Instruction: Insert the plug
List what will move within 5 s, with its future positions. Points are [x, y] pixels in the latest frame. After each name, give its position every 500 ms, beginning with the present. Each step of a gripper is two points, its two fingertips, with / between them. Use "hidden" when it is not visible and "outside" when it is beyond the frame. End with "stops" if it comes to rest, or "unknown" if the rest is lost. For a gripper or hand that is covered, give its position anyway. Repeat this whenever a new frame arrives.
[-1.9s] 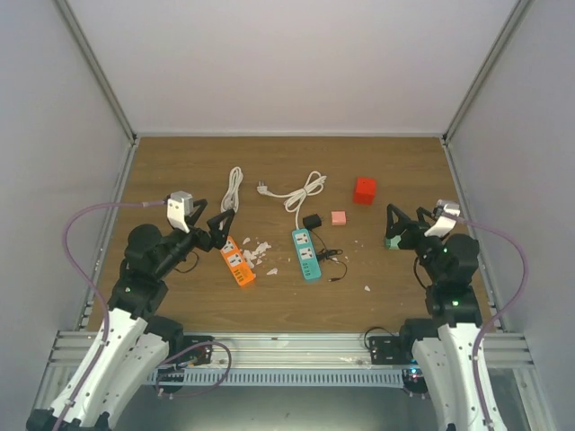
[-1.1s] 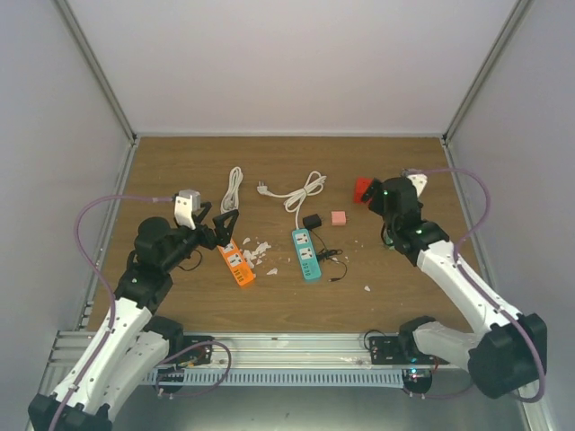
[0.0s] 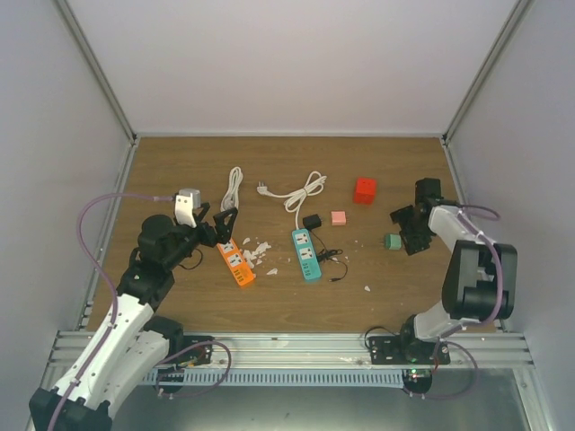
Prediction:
green plug adapter: [393, 242] [393, 242] hidden hidden hidden [316, 231] [306, 244] [296, 254] [298, 250] stops
robot's left gripper: [208, 205]/[236, 210] [207, 204]/[235, 209] [206, 204]/[234, 209] [206, 204]/[234, 208] [206, 204]/[234, 208] [213, 206]/[240, 212] [263, 233]/[281, 244] [278, 239]/[292, 249] [289, 246]/[302, 258] [296, 249]/[303, 258] [301, 252]/[305, 258]
robot's right gripper: [394, 223]/[405, 248] [389, 230]/[396, 257] [385, 233]/[390, 255] [386, 241]/[389, 256] [375, 237]/[382, 250] [325, 238]/[338, 240] [295, 263]/[307, 255] stops

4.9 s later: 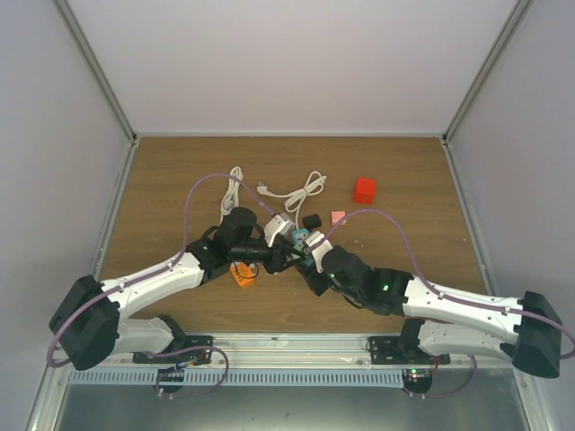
robot's left gripper: [301, 252]/[305, 258] [303, 252]/[307, 258] [289, 232]/[298, 234] [300, 232]/[310, 231] [299, 233]/[309, 231] [298, 231]/[308, 229] [301, 230]/[311, 228] [299, 231]/[308, 228] stops
robot's right gripper: [296, 265]/[308, 255] [290, 268]/[318, 247] [324, 248]/[358, 243] [349, 246]/[383, 250] stops

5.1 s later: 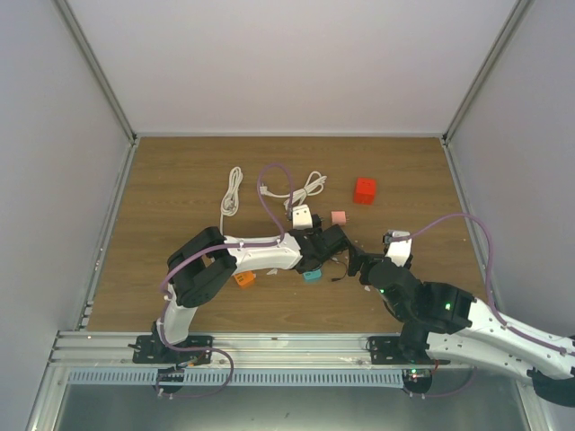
robot's left gripper: [297, 232]/[306, 230] [295, 234]/[304, 231] [297, 235]/[306, 233] [313, 246]/[323, 245] [308, 239]/[318, 238] [302, 232]/[311, 230] [301, 233]/[310, 231] stops
robot's right gripper: [350, 246]/[385, 248] [349, 246]/[383, 248] [351, 247]/[385, 249] [367, 242]/[397, 250] [387, 243]/[412, 256] [391, 244]/[416, 261] stops

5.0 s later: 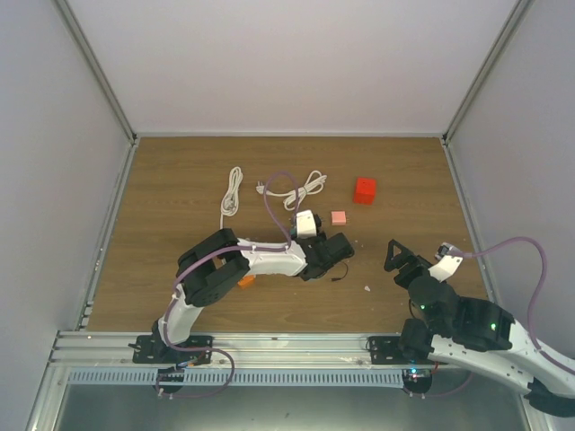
teal power strip: [305, 253] [290, 236] [284, 230] [280, 229] [278, 231] stops
robot's left gripper: [297, 233]/[306, 231] [279, 218]/[287, 215] [271, 211]/[279, 209] [254, 222]/[284, 219] [231, 198]/[265, 193] [217, 203]/[250, 199] [216, 202]/[249, 197] [217, 202]/[249, 198] [218, 202]/[250, 198] [219, 202]/[250, 199] [226, 213]/[254, 210]
robot's right gripper: [391, 242]/[416, 257] [391, 241]/[416, 257] [378, 240]/[408, 252] [337, 219]/[373, 223] [328, 207]/[360, 208] [304, 210]/[331, 202] [299, 226]/[317, 218] [304, 228]/[322, 220] [306, 226]/[324, 219] [306, 223]/[319, 218] [305, 220]/[319, 216]

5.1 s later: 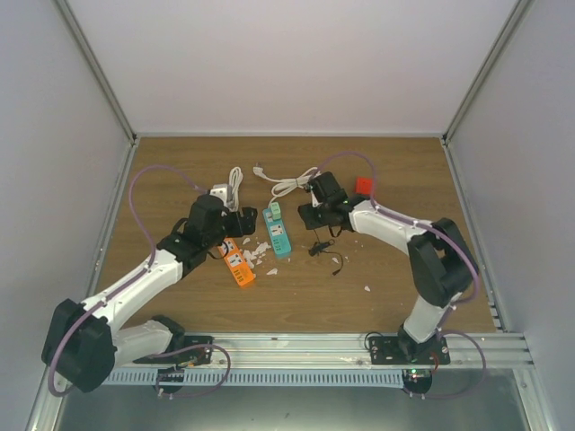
black power adapter: [306, 213] [293, 211] [280, 218] [281, 217] [281, 214] [281, 217] [281, 220] [281, 221] [274, 217] [261, 211] hidden
robot's left gripper: [228, 213]/[256, 211] [248, 223]/[269, 219] [265, 231]/[284, 228] [270, 229]/[285, 226] [260, 222]/[275, 219] [265, 224]/[280, 220] [269, 223]/[281, 220] [274, 220]/[280, 218] [273, 213]/[279, 211] [258, 210]/[267, 208] [274, 223]/[283, 221]
robot's right gripper: [304, 217]/[318, 213] [292, 219]/[304, 216] [279, 227]/[291, 222] [280, 225]/[292, 220] [281, 224]/[293, 218] [281, 227]/[294, 221] [281, 229]/[293, 223] [279, 231]/[291, 224] [273, 232]/[299, 219] [312, 228]/[344, 225] [337, 231]/[370, 233]

